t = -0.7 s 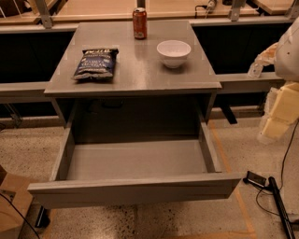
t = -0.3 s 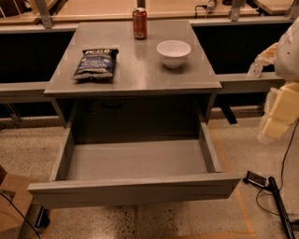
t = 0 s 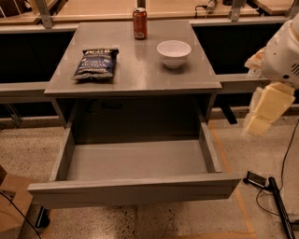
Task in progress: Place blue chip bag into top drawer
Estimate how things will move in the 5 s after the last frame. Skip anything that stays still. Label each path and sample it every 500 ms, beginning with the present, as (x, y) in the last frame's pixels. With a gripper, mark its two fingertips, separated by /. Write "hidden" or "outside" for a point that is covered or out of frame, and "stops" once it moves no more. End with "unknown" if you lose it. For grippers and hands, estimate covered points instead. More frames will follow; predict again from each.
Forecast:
robot gripper with yellow fingers: (248, 134)/(246, 64) (240, 132)/(241, 65) (209, 114)/(215, 52) (180, 96)/(192, 39) (162, 93)/(178, 42) (137, 88)/(158, 44) (120, 81)/(143, 43) (109, 78)/(132, 44) (103, 80)/(126, 49) (97, 79)/(119, 53) (92, 73)/(112, 53)

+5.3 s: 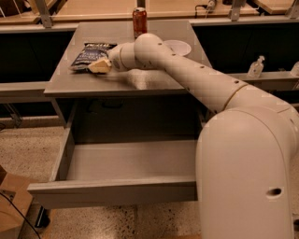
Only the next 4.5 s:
blue chip bag: (93, 57) (92, 55) (92, 55) (98, 44) (100, 46) (99, 52) (98, 59) (103, 81) (111, 109) (119, 124)
robot gripper with yellow fingers: (89, 68)/(108, 52) (92, 62)/(100, 55) (94, 56)/(95, 53) (102, 36)/(103, 33) (105, 33)/(106, 31) (103, 37)/(105, 35) (101, 42)/(103, 39) (107, 66)/(109, 63) (115, 96)/(117, 93) (124, 115)/(125, 112)

